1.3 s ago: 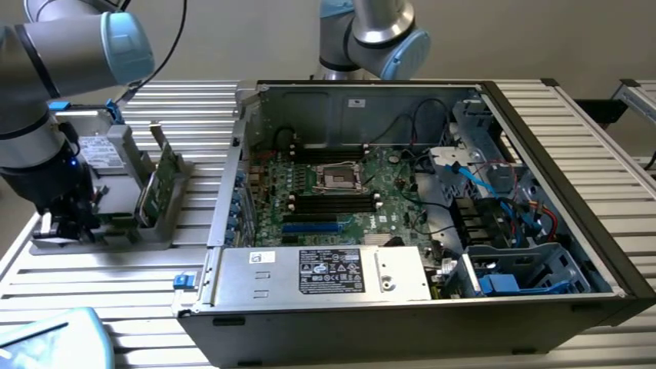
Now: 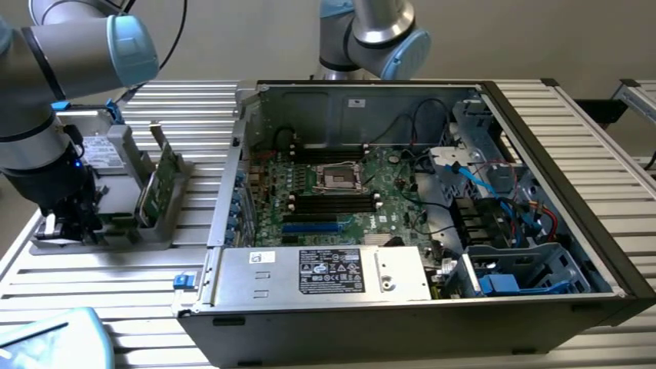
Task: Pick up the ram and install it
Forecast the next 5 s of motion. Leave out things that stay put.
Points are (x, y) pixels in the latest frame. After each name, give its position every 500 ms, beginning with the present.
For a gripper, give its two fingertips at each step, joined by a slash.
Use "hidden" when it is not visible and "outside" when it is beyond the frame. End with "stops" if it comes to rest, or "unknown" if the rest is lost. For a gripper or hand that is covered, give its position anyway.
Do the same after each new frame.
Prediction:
green RAM stick: (84, 237) (84, 237) (84, 237) (84, 237) (84, 237) (84, 236) (82, 234) (78, 230) (73, 224) (67, 213) (60, 202)
gripper: (93, 230)/(89, 242) (93, 230)/(89, 243) (92, 233)/(90, 240) (92, 235)/(91, 237) (92, 235)/(91, 237) (92, 235)/(91, 237) (89, 232)/(88, 234) (84, 227)/(83, 229) (77, 221)/(77, 223) (71, 212)/(70, 214) (69, 202)/(69, 204)

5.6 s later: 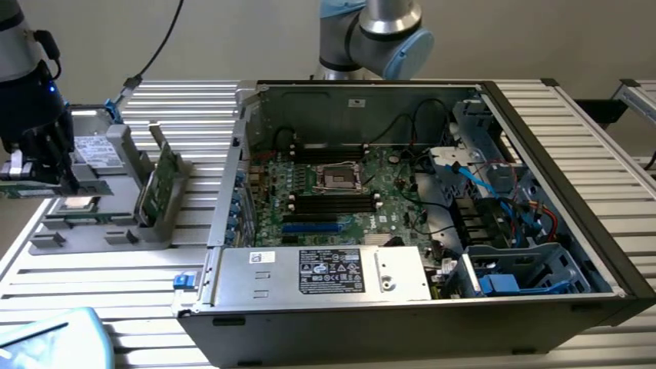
green RAM stick: (51, 189) (52, 179) (54, 170) (57, 160) (65, 154) (74, 148) (92, 144) (111, 141) (130, 137) (149, 134) (169, 130)
gripper: (69, 189)/(69, 191) (70, 177)/(69, 179) (76, 166)/(75, 168) (77, 157)/(76, 159) (80, 150)/(79, 153) (93, 146)/(93, 149) (113, 143)/(113, 145) (133, 139)/(132, 141) (152, 135)/(152, 138) (171, 131)/(171, 134) (190, 128)/(190, 130)

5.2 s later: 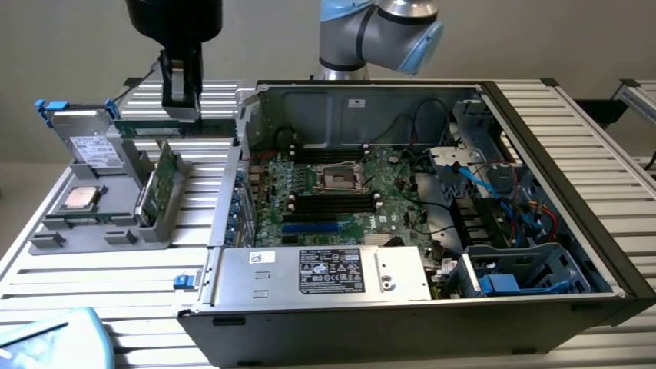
green RAM stick: (176, 129) (195, 126) (215, 122) (234, 118) (253, 115) (273, 115) (293, 115) (312, 116) (330, 117) (340, 123) (346, 128)
gripper: (197, 127)/(197, 129) (216, 123)/(216, 125) (235, 120)/(236, 122) (254, 116)/(255, 119) (274, 113)/(274, 115) (293, 110)/(294, 112) (313, 110)/(313, 112) (332, 111)/(332, 113) (346, 117)/(347, 119) (355, 122)/(356, 124) (360, 127)/(361, 129)

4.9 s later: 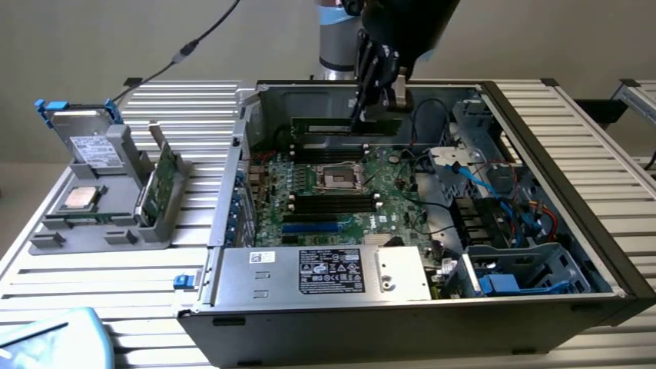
green RAM stick: (345, 127) (347, 131) (348, 134) (347, 135) (347, 136) (347, 137) (347, 138) (347, 139) (345, 143) (343, 146) (342, 148)
gripper: (360, 126)/(360, 128) (361, 130)/(362, 133) (360, 133)/(361, 135) (359, 134)/(360, 136) (358, 135)/(359, 137) (358, 136)/(358, 138) (358, 138)/(358, 140) (360, 139)/(361, 141) (356, 142)/(357, 143) (355, 144)/(355, 146) (354, 147)/(354, 149)

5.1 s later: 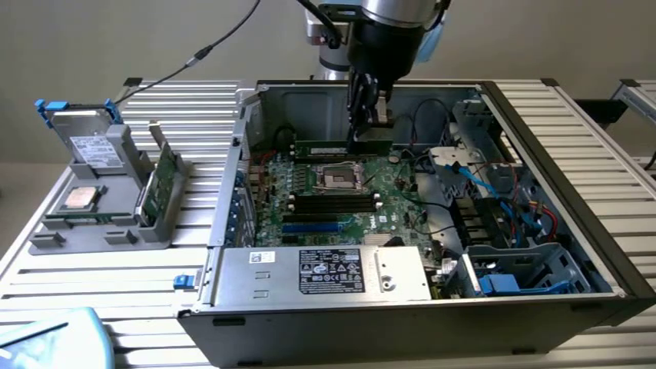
green RAM stick: (342, 149) (342, 152) (341, 156) (341, 158) (341, 159) (341, 160) (341, 161) (341, 163) (341, 167) (340, 170) (339, 174)
gripper: (354, 147)/(354, 149) (353, 150)/(354, 152) (352, 154)/(353, 156) (352, 157)/(352, 159) (352, 158)/(352, 160) (352, 158)/(352, 160) (352, 158)/(352, 160) (351, 162)/(352, 163) (351, 166)/(351, 168) (350, 170)/(350, 172) (349, 173)/(350, 175)

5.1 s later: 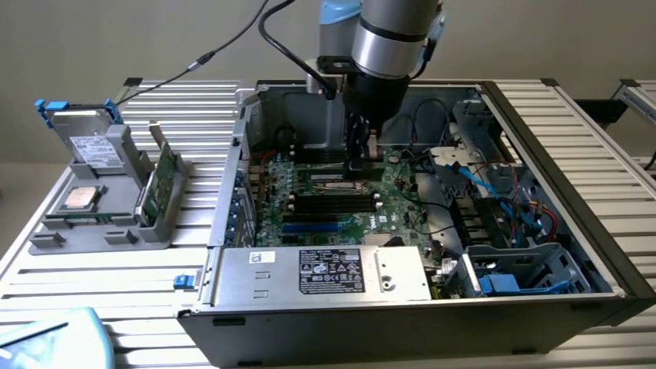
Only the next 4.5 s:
green RAM stick: (339, 175) (339, 177) (338, 179) (338, 183) (337, 187) (335, 190) (334, 192) stops
gripper: (349, 174)/(350, 175) (348, 174)/(349, 176) (347, 177)/(348, 179) (347, 182)/(347, 183) (346, 186)/(346, 188) (343, 190)/(344, 191) stops

